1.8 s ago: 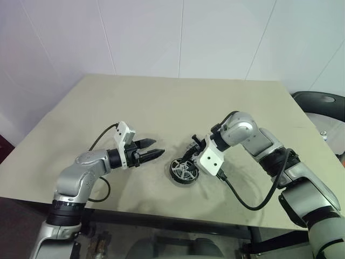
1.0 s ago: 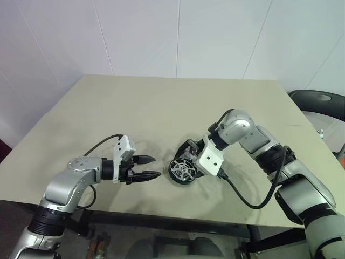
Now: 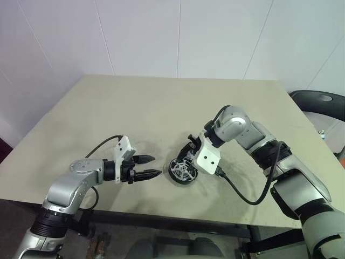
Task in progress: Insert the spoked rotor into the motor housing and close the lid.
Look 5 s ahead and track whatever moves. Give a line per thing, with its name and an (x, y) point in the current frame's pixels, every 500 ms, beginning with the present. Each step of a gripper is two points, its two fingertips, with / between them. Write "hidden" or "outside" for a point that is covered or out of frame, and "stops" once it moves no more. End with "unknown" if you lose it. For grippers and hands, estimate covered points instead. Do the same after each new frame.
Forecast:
right gripper: (176, 162)/(189, 170) (178, 166)/(187, 170) (181, 169)/(183, 170) (182, 168)/(185, 169) (173, 173)/(176, 174) (164, 177)/(167, 179) (168, 173)/(171, 175) (168, 164)/(171, 166) (158, 154)/(160, 156) (169, 148)/(175, 155) (205, 163)/(209, 171)

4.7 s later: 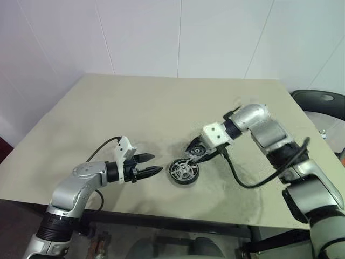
spoked rotor: (184, 171) (188, 172) (188, 172) (188, 171) (187, 170) (187, 168) (186, 169) (192, 171) (197, 168) (194, 161) (194, 160)
round motor housing: (184, 174) (188, 175) (188, 174) (187, 174) (187, 174) (187, 174) (186, 174) (191, 175) (196, 174) (196, 171) (194, 171)
gray housing lid: (198, 151) (202, 151) (202, 151) (202, 151) (201, 151) (201, 151) (201, 151) (198, 149) (207, 152) (213, 155) (215, 156)
left gripper: (156, 156)/(163, 168) (154, 158)/(162, 169) (156, 159)/(163, 170) (155, 162)/(163, 173) (155, 163)/(163, 173) (156, 162)/(165, 172) stops
right gripper: (185, 151)/(195, 163) (217, 170)/(218, 176) (207, 187)/(207, 194) (200, 182)/(200, 186) (202, 182)/(202, 185) (196, 181)/(197, 183) (191, 179)/(192, 181) (195, 172)/(194, 181) (201, 171)/(199, 184) (194, 166)/(194, 180) (196, 166)/(199, 185)

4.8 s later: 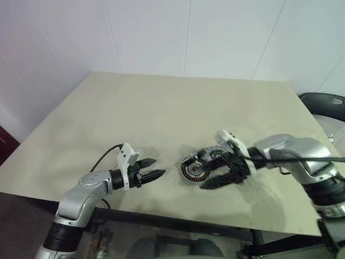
spoked rotor: (195, 159) (194, 162) (193, 166) stops
right gripper: (196, 169)/(199, 187) (196, 163)/(198, 182) (196, 156)/(197, 176) (193, 149)/(191, 167) (181, 155)/(180, 161) (188, 163)/(187, 165) (187, 157)/(187, 159) (184, 154)/(185, 156) (184, 163)/(184, 165) (186, 162)/(187, 164) (190, 151)/(191, 155)

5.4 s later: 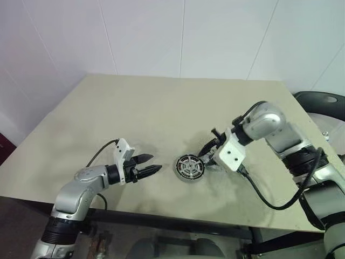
spoked rotor: (190, 167) (190, 167) (189, 167) (186, 167) (185, 169) (183, 171) (183, 170) (187, 170) stops
round motor housing: (190, 169) (189, 169) (188, 170) (185, 171) (185, 172) (183, 173) (182, 173) (186, 172) stops
gray housing lid: (219, 160) (218, 160) (210, 157) (201, 157) (212, 167) (216, 173) (216, 173) (219, 175) (221, 176) (222, 174) (222, 171)
left gripper: (154, 156)/(162, 166) (154, 158)/(163, 168) (153, 158)/(162, 168) (154, 158)/(164, 167) (156, 158)/(165, 167) (157, 159)/(166, 168) (157, 159)/(166, 168) (157, 159)/(166, 168) (157, 158)/(166, 168) (159, 156)/(167, 166) (161, 154)/(169, 164)
right gripper: (197, 156)/(205, 166) (195, 169)/(198, 171) (193, 170)/(198, 174) (193, 170)/(197, 176) (191, 175)/(194, 180) (188, 178)/(190, 184) (187, 173)/(191, 179) (207, 168)/(210, 173) (232, 175)/(233, 178) (225, 177)/(226, 181) (217, 179)/(219, 184)

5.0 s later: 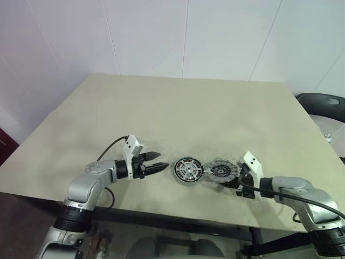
gray housing lid: (222, 171) (220, 168) (218, 163) (210, 158) (194, 160) (188, 164) stops
left gripper: (161, 154)/(169, 164) (160, 155)/(168, 164) (160, 155)/(169, 164) (161, 154)/(169, 164) (161, 154)/(169, 164) (158, 154)/(167, 163) (157, 155)/(166, 164) (158, 153)/(167, 162) (160, 150)/(168, 159) (159, 148)/(168, 159) (153, 148)/(162, 158)
right gripper: (217, 179)/(219, 184) (216, 174)/(218, 178) (216, 168)/(218, 173) (214, 153)/(215, 157) (194, 155)/(195, 158) (187, 162)/(187, 164) (184, 163)/(185, 166) (187, 153)/(186, 157) (188, 146)/(185, 156) (182, 142)/(176, 159) (175, 151)/(169, 167)

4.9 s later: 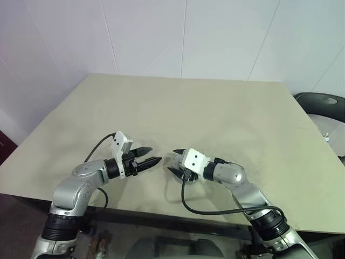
right gripper: (172, 151)/(167, 167) (186, 155)/(177, 168) (188, 156)/(179, 168) (187, 155)/(178, 167) (186, 154)/(176, 167) (187, 154)/(173, 172) (186, 151)/(173, 167) (187, 153)/(174, 170) (188, 155)/(175, 172) (188, 157)/(177, 173) (188, 159)/(178, 174)

